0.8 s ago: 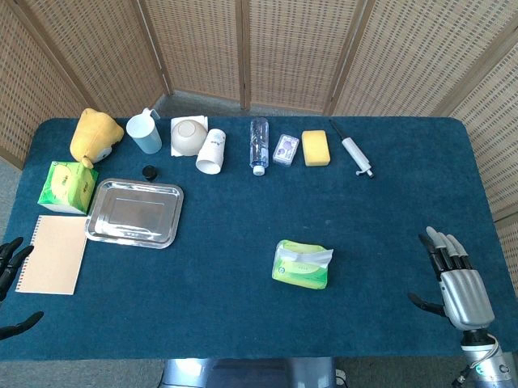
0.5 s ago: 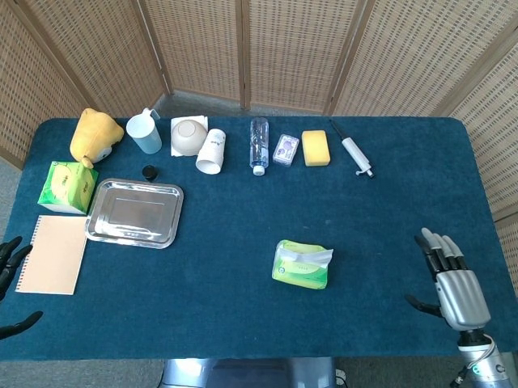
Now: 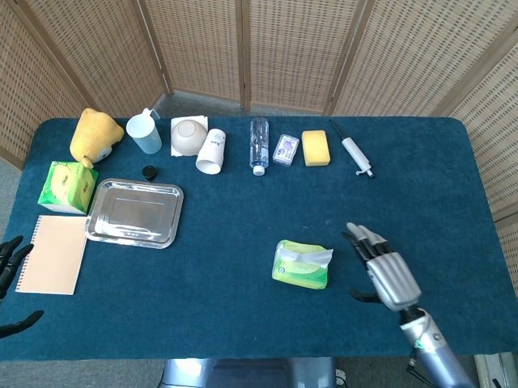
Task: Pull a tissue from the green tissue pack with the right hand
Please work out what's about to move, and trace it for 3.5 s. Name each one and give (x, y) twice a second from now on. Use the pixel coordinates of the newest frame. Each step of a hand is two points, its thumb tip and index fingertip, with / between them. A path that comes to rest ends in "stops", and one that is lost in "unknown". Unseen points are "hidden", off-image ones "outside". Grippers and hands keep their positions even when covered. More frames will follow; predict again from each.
white tissue: (305, 257) (305, 257) (304, 259) (288, 250) (258, 265) (238, 292) (233, 307) (231, 311)
left robot hand: (43, 311)/(33, 245) (40, 309)/(28, 242) (37, 308)/(23, 241) (37, 309)/(24, 241) (38, 309)/(25, 242) (36, 308)/(23, 241) (37, 309)/(25, 242) (42, 310)/(31, 243)
right robot hand: (350, 292)/(343, 232) (308, 281)/(299, 240) (301, 268)/(303, 260) (273, 261)/(278, 260) (238, 283)/(243, 282) (221, 315)/(205, 293) (247, 312)/(213, 274) (319, 285)/(293, 239)

